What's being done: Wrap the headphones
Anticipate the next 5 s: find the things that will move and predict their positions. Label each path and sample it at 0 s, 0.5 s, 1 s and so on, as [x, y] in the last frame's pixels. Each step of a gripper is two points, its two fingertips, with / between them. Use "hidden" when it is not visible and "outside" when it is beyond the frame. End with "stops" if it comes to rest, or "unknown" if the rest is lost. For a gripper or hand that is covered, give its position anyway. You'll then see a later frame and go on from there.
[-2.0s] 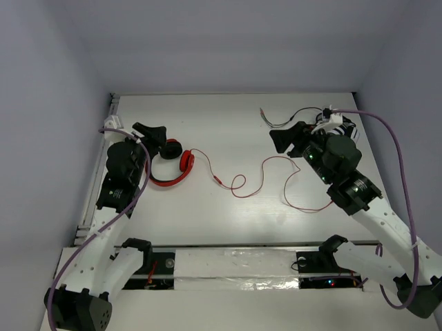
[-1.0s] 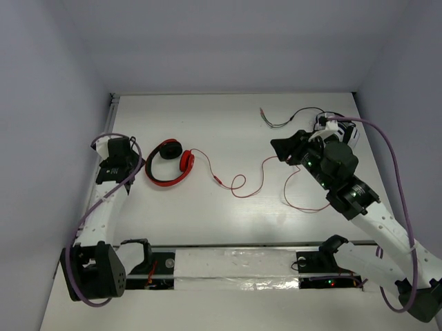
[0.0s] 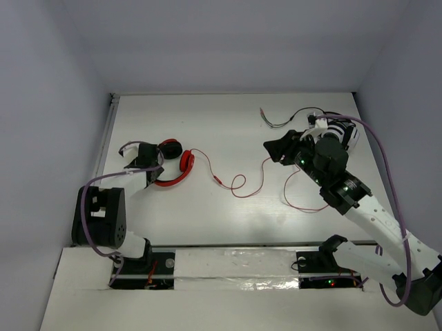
red headphones with cable: [170, 163] [180, 149] [194, 80] [205, 90] [212, 92] [211, 91] [212, 90] [214, 81] [214, 77] [214, 65] [212, 62]
robot's left gripper: [146, 180]/[155, 172] [157, 167]/[160, 165] [163, 81]/[167, 80] [178, 90]/[181, 89] [184, 88]/[188, 88] [184, 87]/[187, 87] [186, 87]/[189, 87] [186, 76]/[190, 76] [187, 76]/[190, 76] [188, 59]/[191, 59] [185, 52]/[188, 52]
robot's right gripper: [264, 143]/[272, 142] [270, 144]/[270, 144] [263, 145]/[263, 145] [238, 153]/[253, 146] [229, 151]/[244, 145] [228, 162]/[231, 160] [238, 146]/[248, 142] [231, 175]/[240, 168] [228, 177]/[234, 173] [230, 172]/[240, 165] [240, 172]/[240, 172]

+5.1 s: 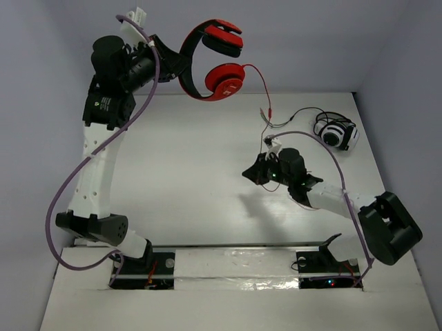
red headphones with cable: [212, 61] [206, 110] [208, 105] [224, 132] [242, 161] [243, 170] [245, 179] [247, 184] [248, 178] [246, 147] [243, 129]
robot's left gripper: [187, 59]/[190, 59] [180, 120]/[183, 118] [180, 114]/[183, 113] [199, 129]/[203, 129] [218, 152]/[221, 152] [222, 156]/[225, 157] [222, 164]/[225, 165] [231, 165]/[233, 167] [234, 155]/[236, 157] [219, 128]/[223, 130] [215, 110]/[219, 112]
robot's right gripper: [241, 174]/[241, 174] [258, 173]/[258, 173] [226, 191]/[226, 191] [229, 190]/[229, 190] [244, 172]/[244, 172] [265, 159]/[265, 159] [274, 145]/[274, 145] [268, 144]/[268, 144] [264, 148]/[268, 147] [248, 157]/[251, 156] [235, 164]/[243, 160]

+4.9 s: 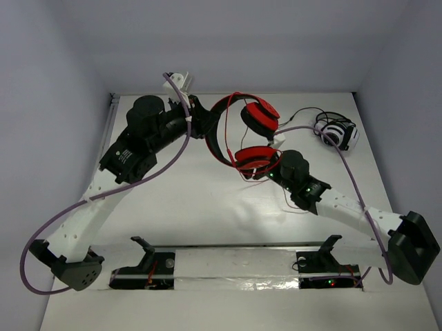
red headphones with cable: [243, 132] [243, 119] [241, 109] [238, 102] [237, 92] [229, 83] [227, 109] [231, 155] [235, 180] [232, 193] [238, 195]
robot's left gripper: [215, 114]/[219, 115] [214, 104]/[218, 105] [208, 89]/[212, 90] [206, 84]/[210, 85] [200, 77]/[205, 77] [196, 78]/[200, 78] [196, 108]/[199, 107] [207, 153]/[210, 153] [210, 170]/[213, 171] [207, 177]/[210, 179] [216, 175]/[219, 177]
robot's right gripper: [235, 161]/[243, 158] [234, 162]/[243, 159] [236, 165]/[245, 163] [235, 168]/[242, 167] [236, 168]/[236, 168] [228, 200]/[228, 200] [235, 212]/[235, 212] [244, 191]/[244, 191] [258, 184]/[258, 184] [264, 176]/[264, 176] [262, 160]/[262, 160]

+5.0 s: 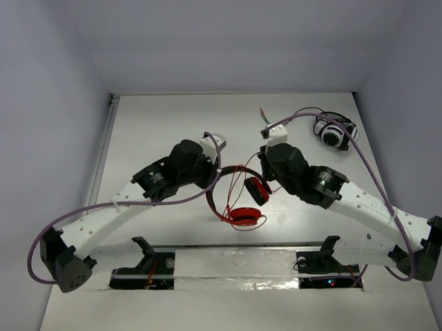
red headphones with cable: [238, 195] [232, 181] [234, 164] [239, 146] [237, 128] [238, 126] [238, 126] [232, 112] [223, 109] [224, 137] [233, 162]
robot's left gripper: [216, 175]/[219, 177] [213, 159]/[216, 161] [215, 140]/[218, 143] [218, 122]/[221, 124] [212, 105]/[215, 107] [213, 104]/[216, 105] [214, 104]/[217, 105] [204, 95]/[207, 95] [191, 105]/[194, 104] [195, 145]/[199, 145] [208, 167]/[211, 167]
robot's right gripper: [262, 160]/[262, 160] [254, 167]/[254, 167] [245, 164]/[247, 163] [232, 168]/[235, 167] [229, 173]/[233, 171] [230, 172]/[235, 171] [232, 166]/[236, 165] [228, 173]/[228, 173] [222, 207]/[222, 207] [216, 210]/[216, 210] [220, 182]/[220, 182]

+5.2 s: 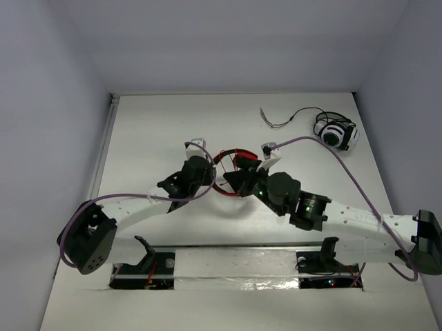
red headphones with cable: [236, 172] [240, 175] [243, 179] [246, 178] [244, 176] [242, 174] [241, 173] [238, 173] [238, 172] [245, 157] [250, 149]
robot's left gripper: [209, 170]/[212, 170] [215, 174]/[219, 174] [217, 175]/[220, 175] [218, 175]/[222, 175] [221, 176]/[224, 176] [214, 172]/[217, 172] [215, 172]/[219, 172] [212, 171]/[215, 171] [214, 171]/[217, 171] [217, 162]/[220, 162] [229, 140]/[233, 140]
robot's right gripper: [224, 173]/[224, 173] [226, 163]/[226, 163] [234, 151]/[234, 151] [236, 147]/[236, 147] [241, 148]/[241, 148] [241, 150]/[241, 150] [229, 151]/[229, 151] [226, 150]/[233, 154] [220, 142]/[233, 149] [250, 134]/[250, 134] [285, 134]/[285, 134]

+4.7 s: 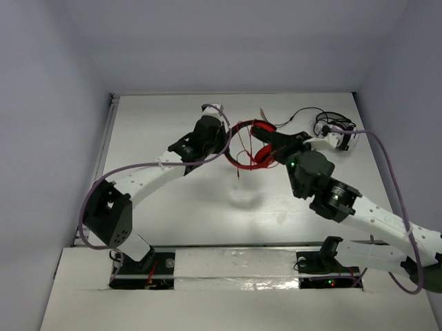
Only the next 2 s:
red headphones with cable: [251, 145] [250, 152] [236, 150] [232, 150] [232, 150]
robot's left gripper: [225, 142]/[228, 142] [227, 149]/[230, 149] [210, 150]/[213, 150] [200, 155]/[214, 153] [183, 139]/[209, 135]
robot's right gripper: [274, 131]/[274, 131] [277, 138]/[285, 142] [263, 142]/[276, 147] [263, 141]/[282, 149] [312, 141]/[327, 150]

